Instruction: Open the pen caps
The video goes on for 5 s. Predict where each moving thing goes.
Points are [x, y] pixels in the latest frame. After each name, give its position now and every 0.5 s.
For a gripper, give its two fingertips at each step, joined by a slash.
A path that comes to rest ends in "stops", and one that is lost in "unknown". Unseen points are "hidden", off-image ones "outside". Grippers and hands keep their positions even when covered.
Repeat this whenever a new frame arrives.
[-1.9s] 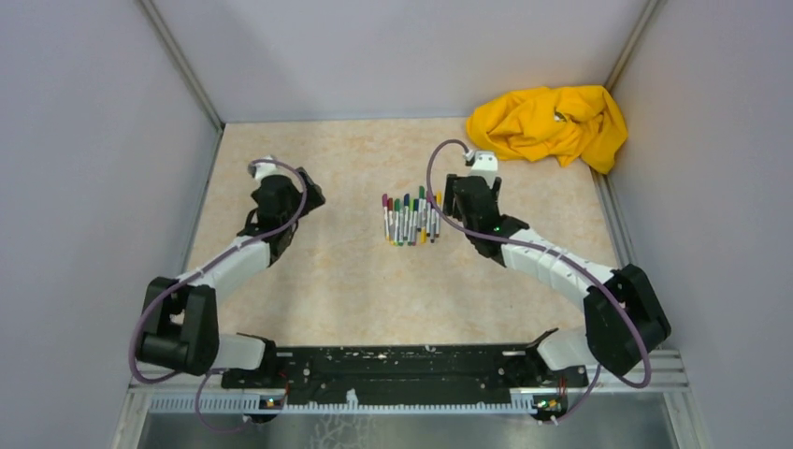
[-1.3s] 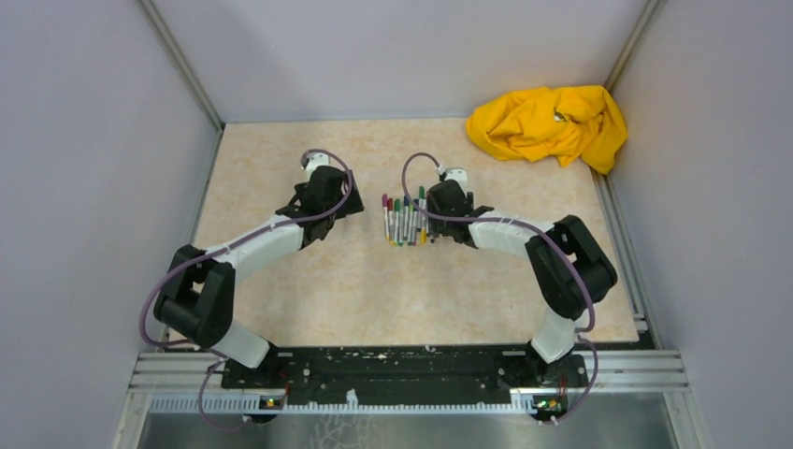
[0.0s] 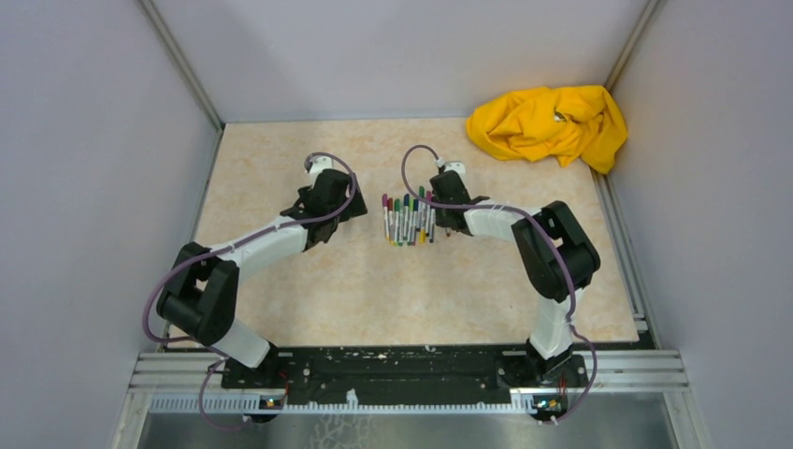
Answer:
white pen body for yellow cap: [445, 216] [442, 228] [440, 241] [429, 262] [421, 270] [418, 272] [415, 273] stops
yellow pen cap: hidden hidden [431, 222] [419, 238] [411, 247] [408, 248] [405, 250] [403, 251] [403, 252] hidden hidden
robot's left gripper: [329, 210]/[359, 201] [340, 218]/[369, 208] [374, 238]/[397, 227] [399, 244]/[419, 233] [400, 242]/[419, 230] [404, 245]/[420, 235] [404, 248]/[418, 240] [404, 245]/[411, 241] [405, 245]/[405, 245] stops
robot's right gripper: [444, 218]/[446, 218] [448, 230]/[448, 230] [443, 236]/[443, 236] [428, 260]/[428, 260] [416, 270]/[416, 270] [415, 270]/[415, 270] [414, 272]/[414, 272] [412, 273]/[412, 273] stops

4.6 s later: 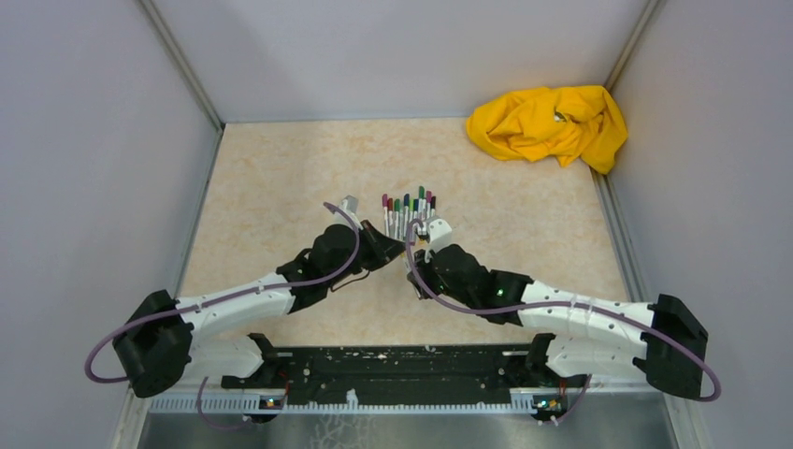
white pen body for yellow cap: [411, 277] [411, 278] [411, 279] [412, 277] [418, 274] [449, 267] [463, 239] [457, 231] [448, 226] stops
robot's left gripper: [406, 246]/[406, 246] [411, 250]/[411, 250] [412, 252]/[412, 252] [410, 249]/[410, 249] [392, 209]/[392, 209] [376, 199]/[376, 199] [358, 222]/[358, 222] [350, 221]/[357, 219] [348, 228]/[358, 224] [348, 217]/[360, 213] [349, 217]/[360, 213]
robot's right gripper: [409, 274]/[411, 273] [406, 273]/[410, 271] [405, 271]/[410, 269] [407, 267]/[407, 267] [412, 274]/[412, 274] [442, 257]/[442, 257] [467, 233]/[467, 233] [463, 218]/[466, 218] [459, 218]/[471, 218] [436, 197]/[448, 196] [438, 211]/[448, 210]

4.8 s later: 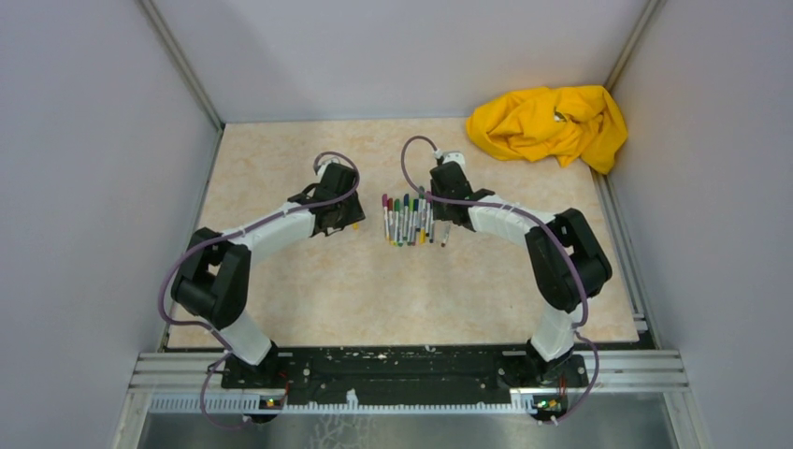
white pen body for yellow cap: [447, 226] [453, 227] [460, 228] [465, 229] stops
white pen body with black end: [432, 222] [432, 222] [432, 222] [434, 222] [436, 225] [432, 236] [420, 252] [413, 259] stops
black pen cap: [434, 202] hidden hidden hidden hidden [424, 218] [410, 231] [402, 238] stops
robot's left gripper: [348, 218]/[360, 213] [348, 220]/[359, 215] [347, 219]/[358, 215] [347, 218]/[358, 214] [344, 217]/[362, 210] [365, 221]/[381, 212] [395, 229]/[410, 220] [399, 230]/[410, 223] [403, 231]/[408, 227] stops
robot's right gripper: [439, 210]/[449, 209] [434, 218]/[444, 217] [431, 217]/[441, 216] [431, 219]/[439, 218] [439, 222]/[439, 222] [435, 230]/[436, 230] [414, 251]/[415, 251] [409, 254]/[409, 254] stops

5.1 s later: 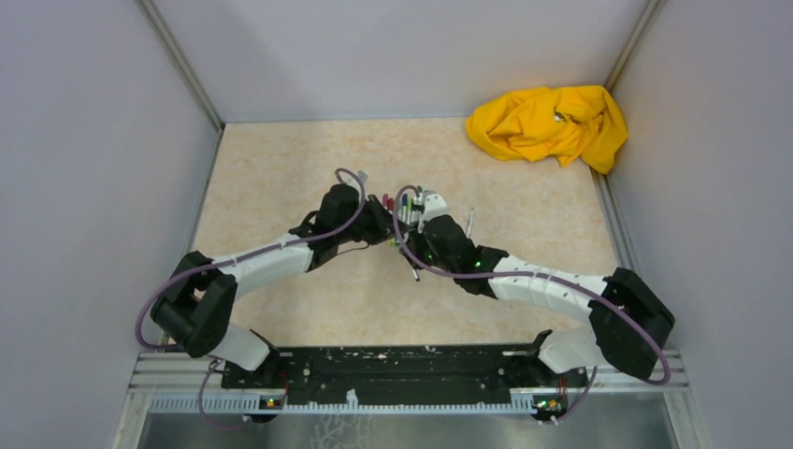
white pen body with black end: [409, 258] [428, 261] [439, 242] [450, 231] stops
black pen cap: [398, 234] [370, 205] [357, 220] [352, 234] stops
white pen body for magenta cap: [426, 216] [426, 216] [426, 216] [426, 216] [426, 216] [426, 216] [426, 216] [426, 216] [428, 215] [433, 222] [430, 240]
magenta pen cap: [426, 196] [426, 196] [426, 196] [426, 196] [426, 196] [426, 196] hidden hidden hidden hidden [422, 218]
robot's left gripper: [405, 225]/[406, 225] [375, 189]/[376, 188] [349, 221]/[353, 219] [343, 232]/[350, 229] [340, 232]/[351, 227] [334, 226]/[355, 215] [335, 226]/[356, 215] [336, 225]/[357, 215] [336, 226]/[357, 216] [339, 224]/[360, 213] [368, 223]/[387, 214]
robot's right gripper: [404, 250]/[404, 250] [427, 264]/[427, 264] [442, 226]/[442, 226] [450, 223]/[451, 223] [448, 227]/[457, 227] [437, 212]/[450, 212] [426, 210]/[439, 209] [424, 216]/[437, 215] [424, 218]/[436, 217] [434, 222]/[434, 222] [430, 238]/[430, 238]

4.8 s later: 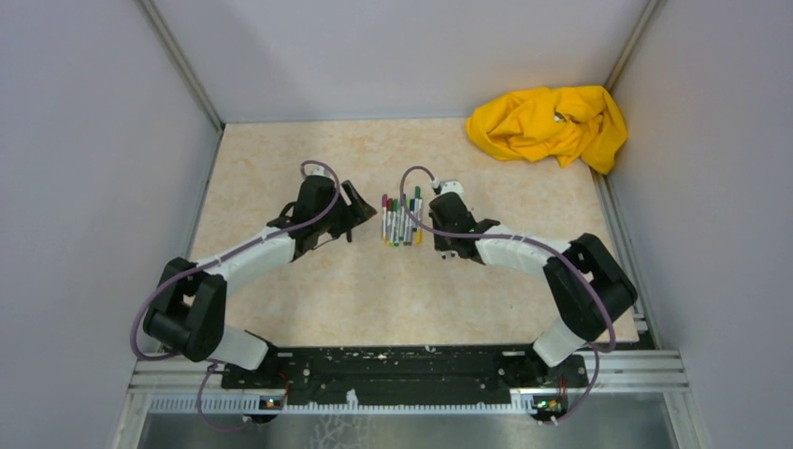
white pen body for magenta cap: [437, 237] [414, 247] [403, 251] [398, 253] [398, 255] [397, 257] [395, 252] [400, 254] [418, 258] [440, 238] [443, 233]
magenta pen cap: [431, 215] [404, 226] [393, 229] [388, 229] [388, 231] [385, 231] [384, 227] [372, 214] [356, 207] [353, 237] [368, 249]
robot's left gripper: [356, 222]/[375, 211] [381, 228]/[401, 220] [386, 226]/[399, 219] [395, 221]/[395, 221] [396, 224]/[396, 224] [395, 226]/[396, 226] [389, 220]/[389, 220] [379, 206]/[379, 206] [358, 197]/[359, 196] [342, 228]/[348, 225] [340, 234]/[347, 230]
robot's right gripper: [439, 238]/[439, 238] [414, 247]/[414, 247] [402, 252]/[402, 252] [399, 252]/[399, 252] [398, 255]/[400, 255] [398, 257]/[398, 257] [397, 254]/[397, 254] [398, 248]/[398, 248] [421, 261]/[421, 261] [443, 236]/[443, 236] [448, 235]/[448, 235]

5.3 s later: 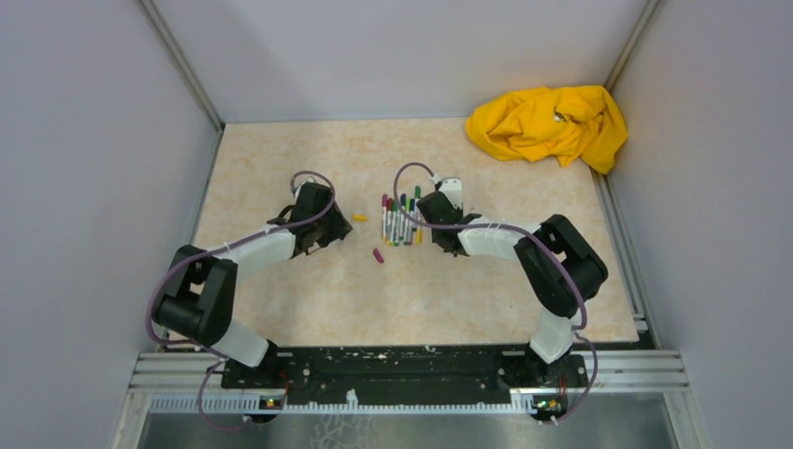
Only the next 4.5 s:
robot's right gripper: [443, 231]/[451, 230] [428, 213]/[439, 212] [418, 210]/[429, 208] [417, 211]/[427, 210] [418, 214]/[428, 212] [417, 211]/[427, 210] [421, 211]/[430, 210] [423, 211]/[432, 210] [423, 214]/[430, 214] [427, 216]/[427, 216]

